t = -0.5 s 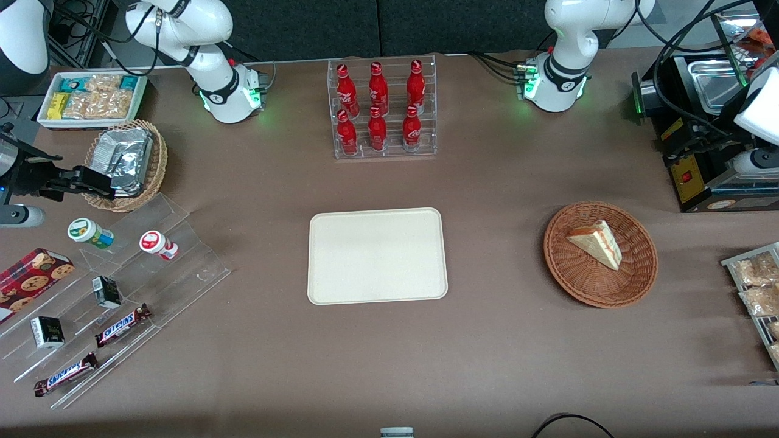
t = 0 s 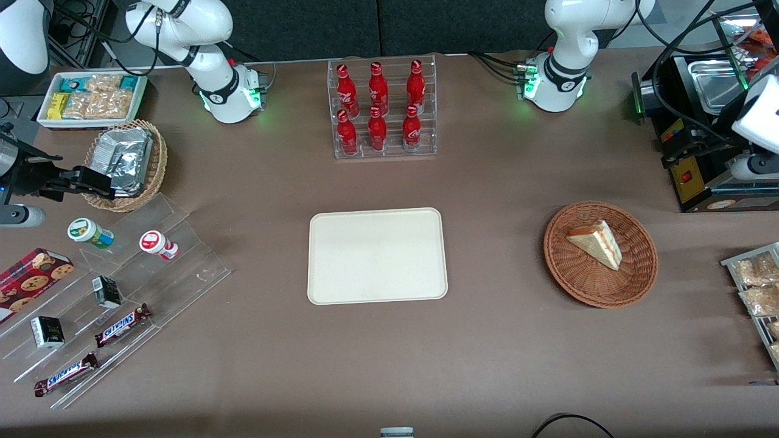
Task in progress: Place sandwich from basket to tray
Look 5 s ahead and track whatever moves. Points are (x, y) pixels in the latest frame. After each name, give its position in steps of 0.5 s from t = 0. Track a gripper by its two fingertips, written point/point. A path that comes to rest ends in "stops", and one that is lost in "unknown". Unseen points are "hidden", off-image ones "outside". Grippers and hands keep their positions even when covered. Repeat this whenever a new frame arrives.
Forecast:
triangular sandwich: (598, 243) (598, 243) (598, 243) (598, 243) (598, 243) (600, 243) (597, 241) (535, 227) (468, 225) (404, 240) (382, 249)
gripper: (666, 164)/(719, 158) (641, 212)/(677, 188) (605, 236)/(630, 211) (594, 242)/(616, 218) (592, 249)/(613, 226) (591, 248)/(606, 231) (613, 240)/(619, 233) (574, 223)/(579, 219) (463, 210)/(469, 209) (400, 230)/(406, 230) (382, 242)/(388, 242)

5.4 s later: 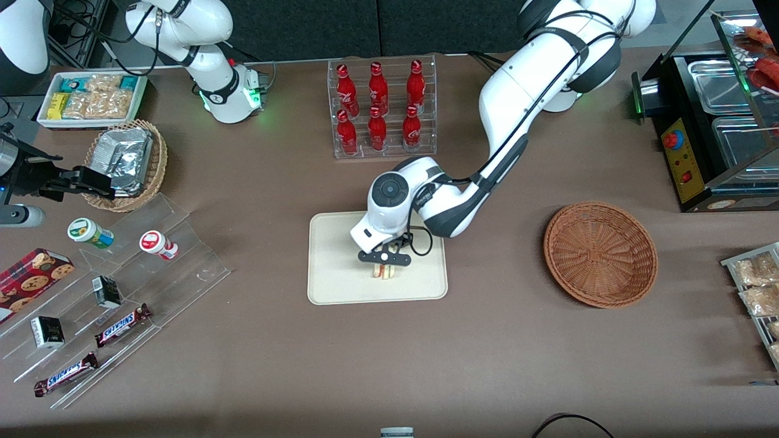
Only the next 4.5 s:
gripper: (385, 247)/(390, 248) (383, 251)/(395, 252) (380, 252)/(413, 250) (441, 251)/(478, 248) (530, 243)/(568, 242) (604, 240)/(644, 239) (635, 221)/(680, 219) (658, 189)/(706, 185) (669, 161)/(722, 157) (662, 160)/(714, 157)

